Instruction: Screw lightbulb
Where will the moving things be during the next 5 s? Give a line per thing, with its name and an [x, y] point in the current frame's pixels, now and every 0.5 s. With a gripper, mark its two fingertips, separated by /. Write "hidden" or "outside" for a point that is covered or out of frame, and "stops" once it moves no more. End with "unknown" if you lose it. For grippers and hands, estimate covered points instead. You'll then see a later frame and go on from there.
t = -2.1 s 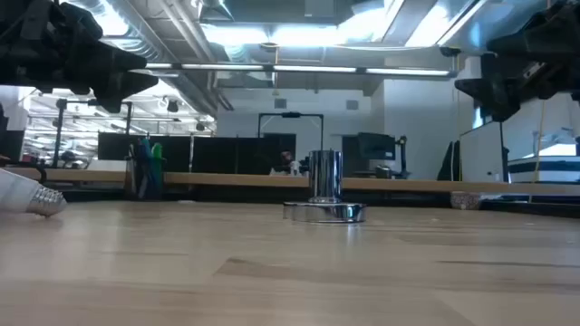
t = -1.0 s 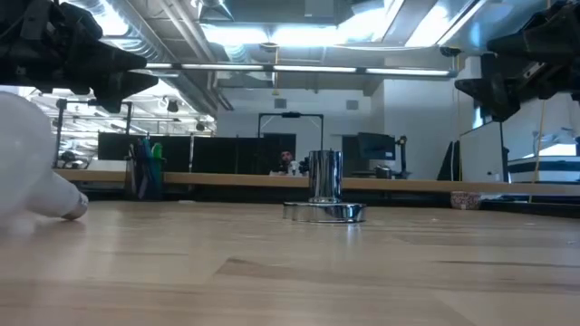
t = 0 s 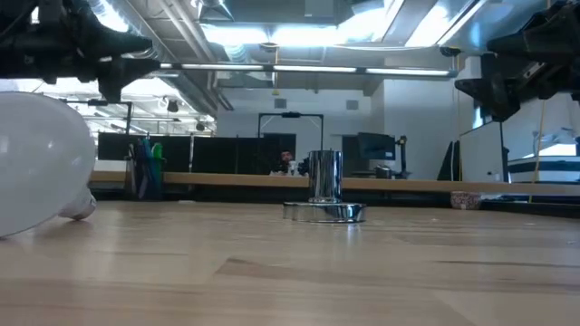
white lightbulb: [33, 165] [14, 167] [11, 187] [11, 188] [11, 188] [11, 188] [11, 188] [9, 190] [9, 190] [8, 189] [75, 122]
robot's left gripper: [161, 64]/[154, 46] [155, 25]/outside [154, 5]/outside [191, 25]/[194, 2] [146, 78]/[151, 56] [72, 121]/[64, 113] [29, 155]/[1, 153] [0, 190]/outside [14, 198]/outside [0, 200]/outside [111, 132]/[103, 130]

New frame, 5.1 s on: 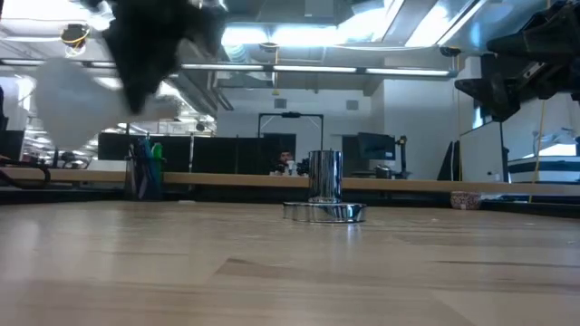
white lightbulb: [92, 105] [185, 70] [277, 35] [351, 7] [350, 8] [356, 27] [361, 41] [366, 63] [370, 94] [368, 106] [366, 118]
robot's left gripper: [147, 116]/[141, 113] outside outside outside outside [360, 4]/outside outside [358, 14]/outside [342, 40]/[359, 12] [333, 87]/[352, 68] [335, 84]/[345, 74]
robot's right gripper: [485, 53]/[455, 89] [485, 53]/[455, 89] [484, 40]/[454, 82] outside/[447, 44] outside/[393, 24] outside/[354, 32] [343, 5]/[339, 34] [346, 40]/[344, 54] [344, 93]/[347, 97] [335, 102]/[340, 105] [337, 105]/[342, 108]

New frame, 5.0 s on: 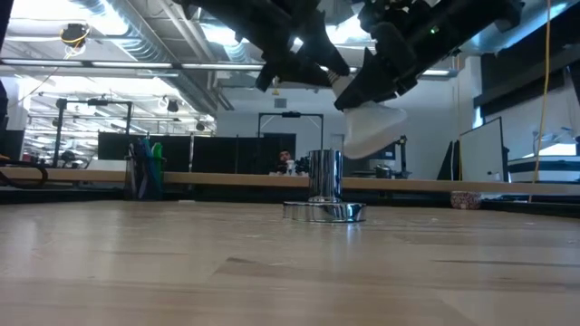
white lightbulb: [366, 118] [366, 99] [357, 53] [344, 0] hidden hidden hidden hidden hidden [327, 18] [324, 46]
robot's left gripper: [335, 84]/[345, 74] [337, 81]/[343, 75] outside outside outside outside outside outside [308, 14]/outside [268, 4]/outside outside
robot's right gripper: [337, 105]/[342, 108] [345, 100]/[350, 104] [402, 32]/[402, 48] outside/[375, 35] outside outside outside outside outside [317, 46]/[313, 61] [312, 70]/[307, 80]

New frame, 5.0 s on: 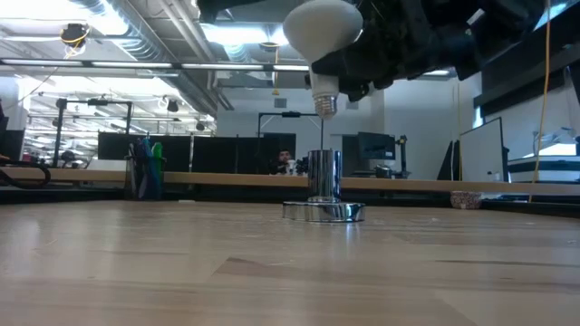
white lightbulb: [324, 45] [335, 56] [334, 58] [332, 60] [333, 64] [331, 61] [333, 53] [332, 51] [326, 46] [323, 39] [325, 32]
robot's left gripper: outside [279, 31]/[285, 4] [297, 83]/[308, 61] [318, 86]/[331, 62] [318, 91]/[333, 74] [309, 85]/[325, 70] [332, 76]/[347, 58] [334, 81]/[344, 70] [332, 79]/[340, 70] [320, 71]/[327, 63] [323, 65]/[330, 55]
robot's right gripper: [312, 70]/[307, 81] [321, 77]/[316, 88] [316, 88]/[311, 98] [315, 80]/[310, 91] [315, 82]/[310, 93] [314, 81]/[309, 93] [313, 68]/[306, 81] [313, 71]/[305, 88] [316, 73]/[306, 91] [345, 52]/[335, 67] [338, 53]/[334, 61]

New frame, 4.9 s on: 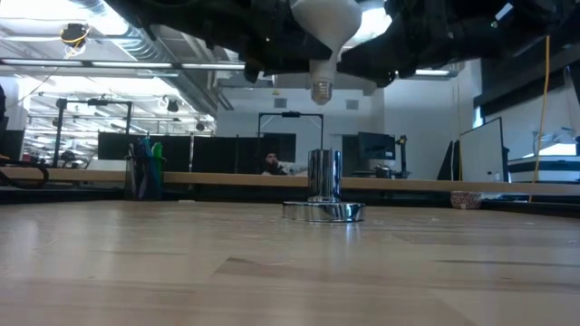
white lightbulb: [325, 32] [324, 31] [331, 24] [314, 30] [311, 30] [309, 30] [306, 31] [308, 28] [310, 24] [312, 18] [311, 12]
robot's left gripper: [322, 65]/[330, 56] [322, 65]/[330, 54] [327, 56]/[336, 43] [325, 69]/[334, 57] [326, 68]/[333, 60] [324, 72]/[331, 63] [325, 74]/[331, 66] [325, 75]/[331, 67] [327, 69]/[333, 60] [332, 55]/[338, 44] [334, 48]/[340, 36]
robot's right gripper: [341, 56]/[336, 65] [335, 55]/[334, 55] [328, 58]/[328, 58] [323, 55]/[323, 56] [327, 60]/[326, 60] [349, 47]/[348, 47] [337, 38]/[337, 38] [349, 62]/[348, 62] [347, 47]/[342, 56] [320, 20]/[312, 47] [322, 9]/[314, 37]

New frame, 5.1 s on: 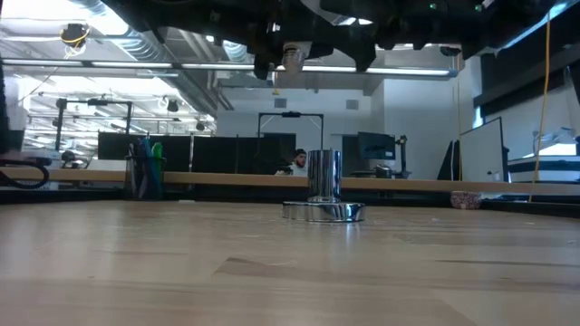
white lightbulb: [311, 11] [306, 7] [304, 6] [302, 7] [302, 7] [301, 6] [309, 16] [329, 44] [332, 85] [330, 94] [328, 103]
robot's left gripper: [335, 47]/[341, 35] [334, 50]/[340, 37] [333, 48]/[341, 32] [318, 48]/[325, 31] [314, 44]/[320, 29] [314, 43]/[318, 33] [313, 42]/[318, 31] [339, 91]/[346, 84] [337, 127]/[345, 122] [336, 138]/[344, 133] [329, 150]/[339, 147]
robot's right gripper: [319, 7]/[313, 35] [296, 8]/[292, 36] [295, 7]/[291, 27] [294, 9]/[290, 28] [295, 9]/[291, 28] [295, 10]/[291, 29] [329, 13]/[323, 29] [367, 23]/[357, 41] [368, 36]/[358, 52] [366, 39]/[357, 52] [363, 35]/[354, 49]

